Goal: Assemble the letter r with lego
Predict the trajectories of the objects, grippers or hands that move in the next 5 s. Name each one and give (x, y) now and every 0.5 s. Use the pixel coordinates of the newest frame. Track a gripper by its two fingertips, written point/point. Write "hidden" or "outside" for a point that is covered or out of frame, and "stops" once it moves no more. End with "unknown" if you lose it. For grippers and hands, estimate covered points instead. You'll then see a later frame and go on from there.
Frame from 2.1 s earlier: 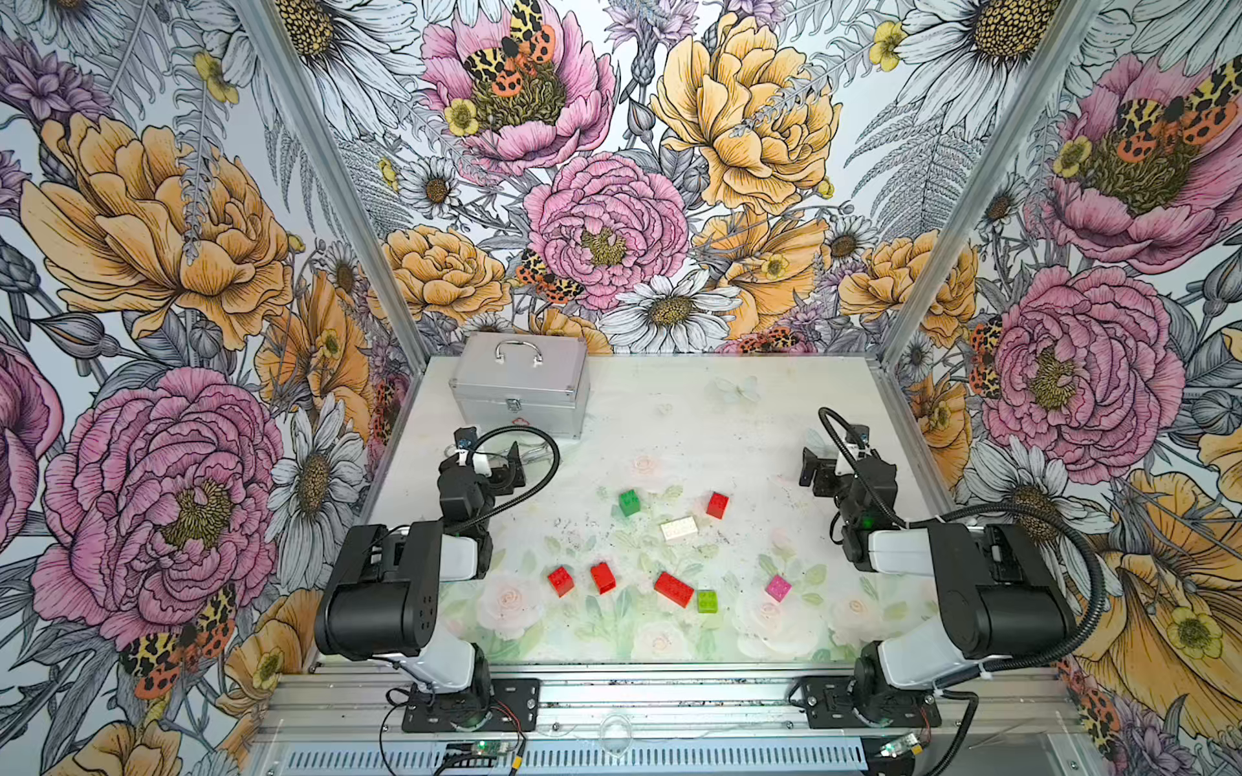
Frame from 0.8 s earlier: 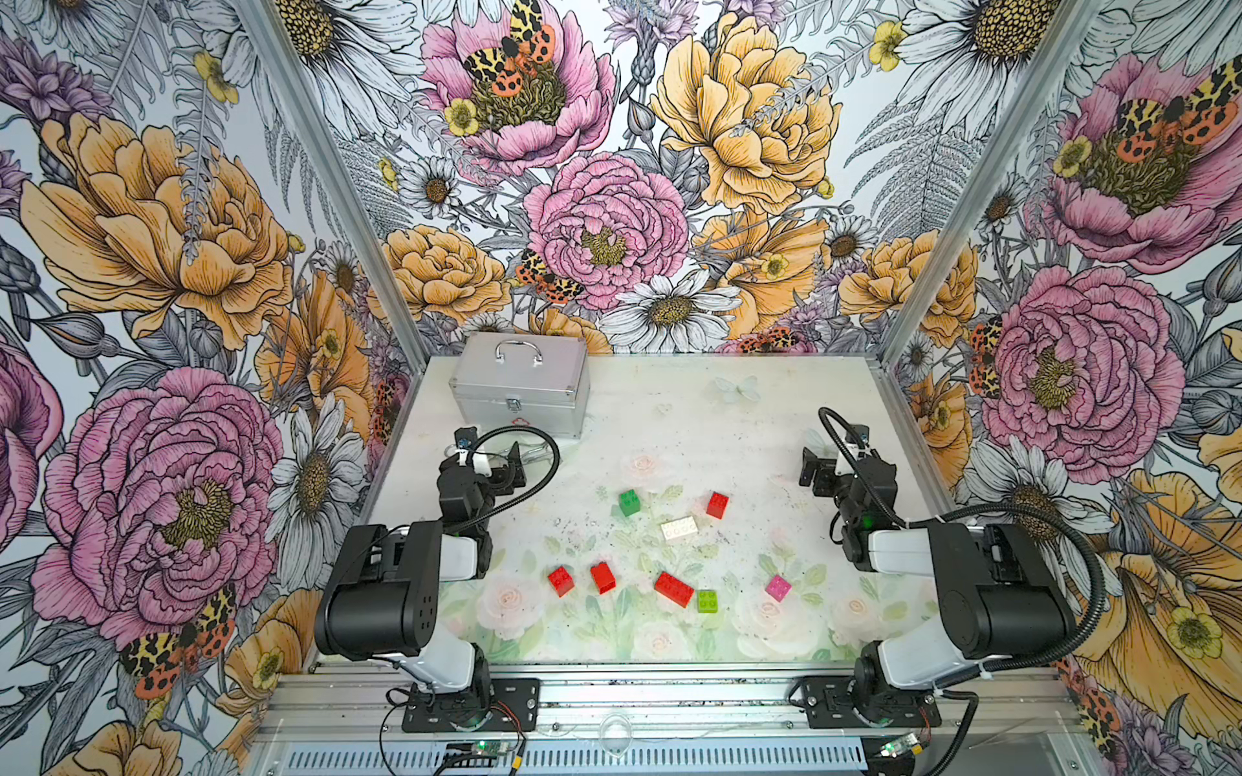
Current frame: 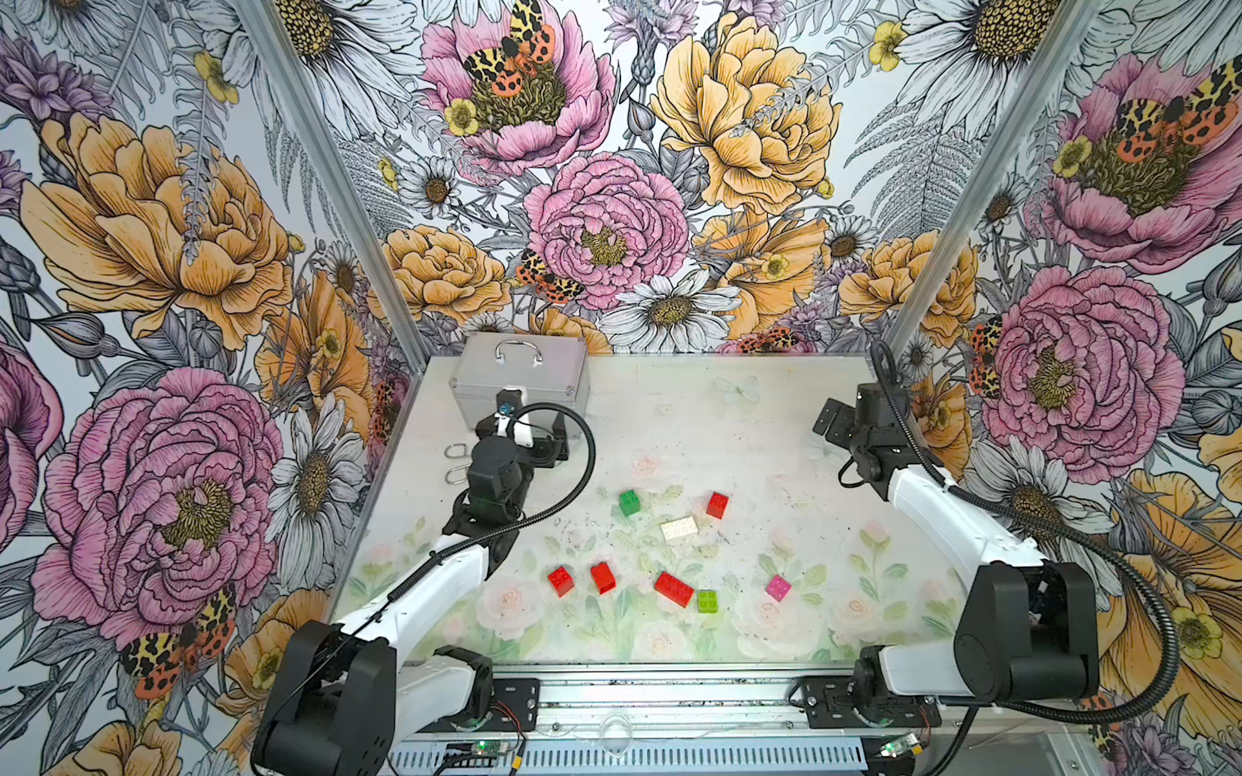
robot's left gripper: (510, 409)/(564, 412) (586, 461)/(638, 474) (579, 498)/(631, 508) (573, 504)/(624, 513) (576, 499)/(627, 506) (569, 505)/(619, 509) (557, 520)/(606, 519) (539, 541)/(586, 532) stops
robot's right gripper: (826, 412)/(874, 432) (793, 465)/(835, 482) (766, 510)/(804, 523) (740, 513)/(777, 524) (759, 565)/(798, 579) (720, 538)/(757, 546) (677, 524)/(714, 526) (637, 502)/(670, 499) (619, 500)/(649, 492) stops

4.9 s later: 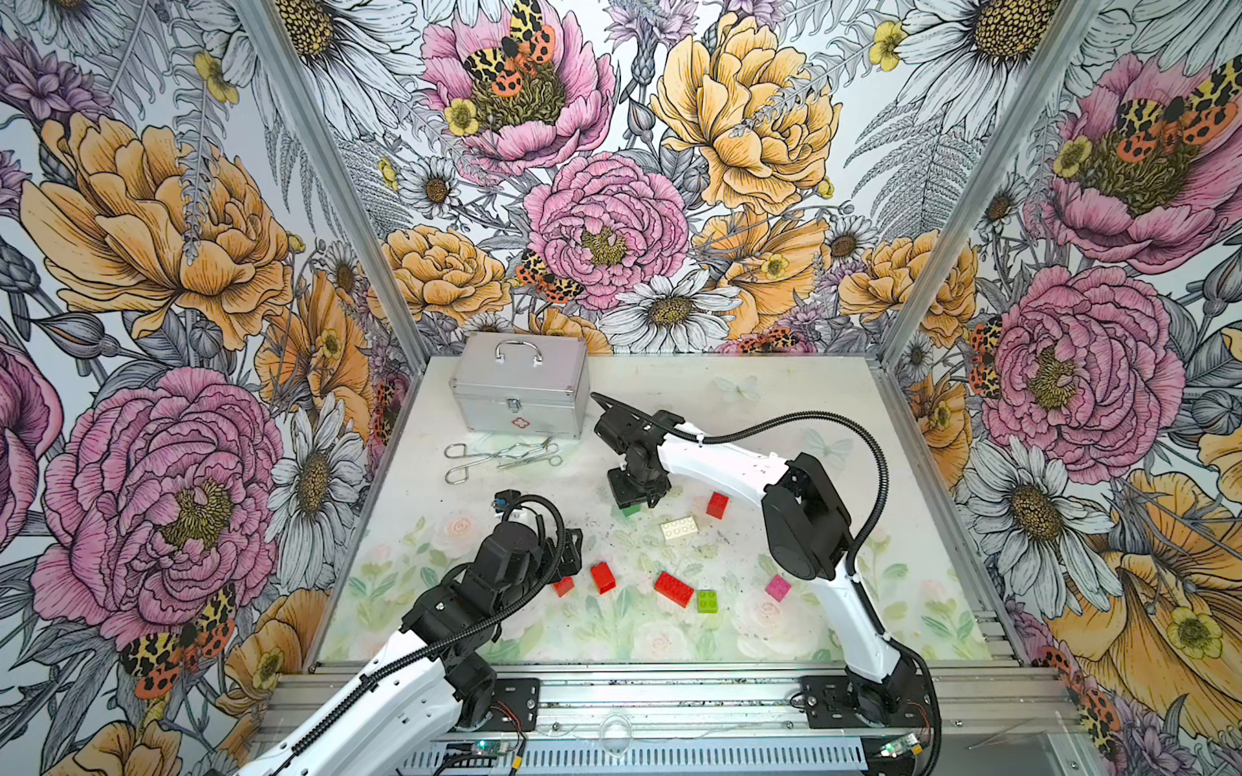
dark green lego brick: (631, 504) (631, 504) hidden hidden hidden hidden hidden hidden hidden (720, 499) (720, 499)
robot's left gripper: (533, 545)/(580, 534) (532, 544)/(579, 533) (551, 532)/(598, 526) (590, 512)/(637, 515) stops
robot's right gripper: (621, 503)/(642, 497) (625, 503)/(639, 499) (683, 486)/(698, 485) (718, 489)/(734, 492) stops

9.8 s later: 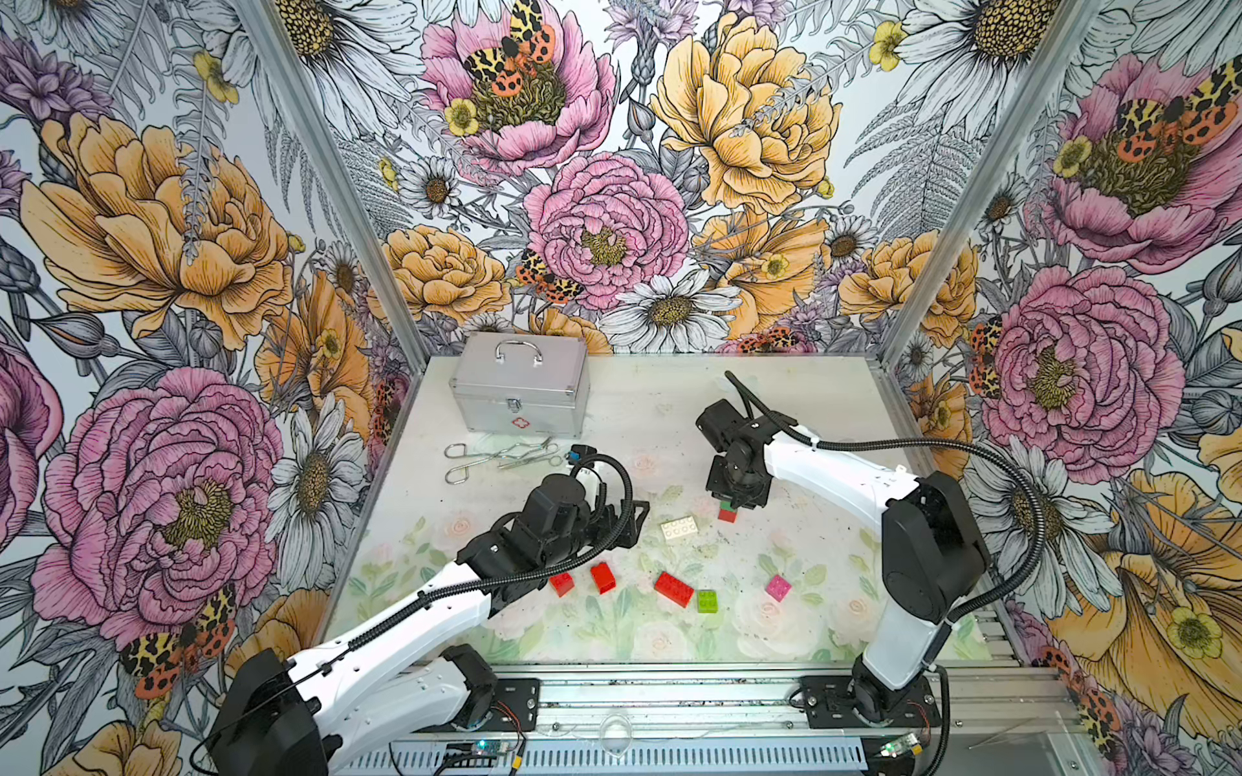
dark green lego brick: (728, 504) (728, 504) (728, 504) (728, 504) (728, 504) (728, 504) (728, 504) (720, 498) (707, 487) (699, 477) (701, 473)
small red lego brick: (728, 512) (728, 512) (728, 512) (728, 512) (728, 512) (728, 512) (728, 512) (718, 506) (707, 496) (699, 489) (699, 489)
robot's right gripper: (723, 496)/(738, 500) (723, 495)/(738, 500) (723, 496)/(739, 500) (724, 495)/(740, 498) (724, 497)/(739, 501) (725, 497)/(741, 501) (725, 498)/(740, 502) (718, 493)/(733, 496) (695, 471)/(709, 473) (685, 465)/(713, 467) (745, 527)/(776, 533)

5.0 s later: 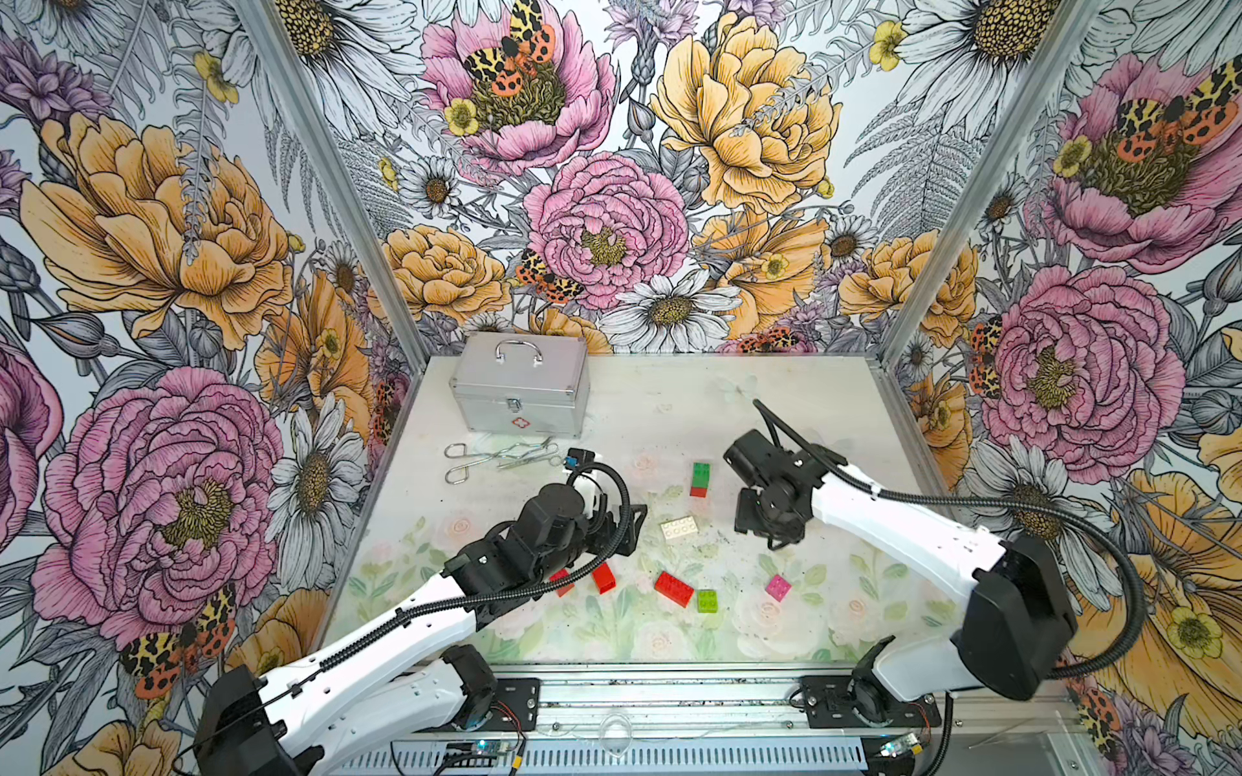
pink lego brick: (778, 588) (778, 588) (778, 588) (774, 565) (765, 524) stops
robot's left gripper: (598, 500)/(646, 511) (621, 526)/(669, 545) (622, 529)/(670, 548) (621, 526)/(669, 544) (614, 505)/(662, 517) (614, 496)/(661, 506) (606, 492)/(653, 503) (574, 523)/(620, 531) stops
robot's right gripper: (745, 526)/(776, 533) (765, 574)/(795, 586) (765, 578)/(791, 590) (766, 569)/(783, 575) (754, 521)/(770, 523) (751, 516)/(770, 517) (741, 503)/(775, 505) (682, 526)/(721, 523) (665, 526)/(702, 523) stops

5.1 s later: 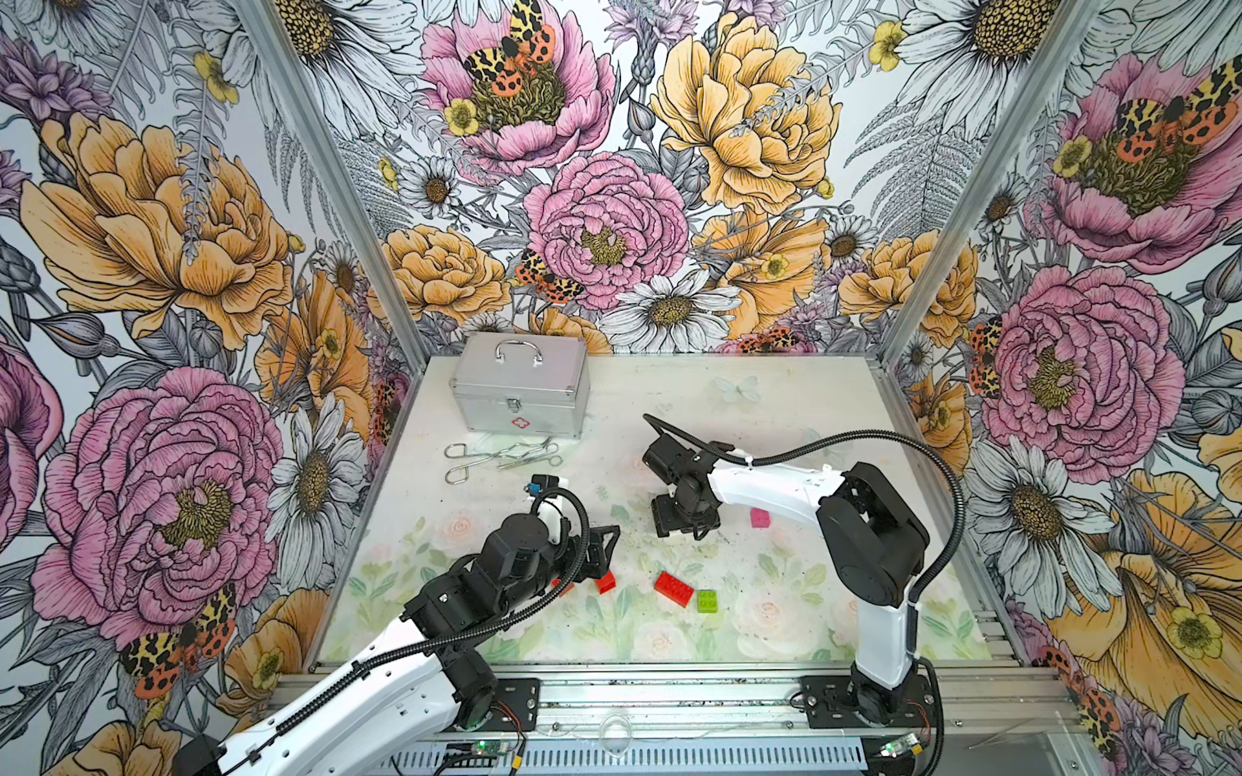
robot's left gripper: (572, 525)/(618, 531) (571, 526)/(617, 532) (572, 527)/(619, 533) (613, 517)/(659, 530) (624, 511)/(671, 526) stops
robot's right gripper: (662, 530)/(695, 525) (663, 529)/(693, 524) (681, 529)/(712, 524) (731, 522)/(763, 522) stops

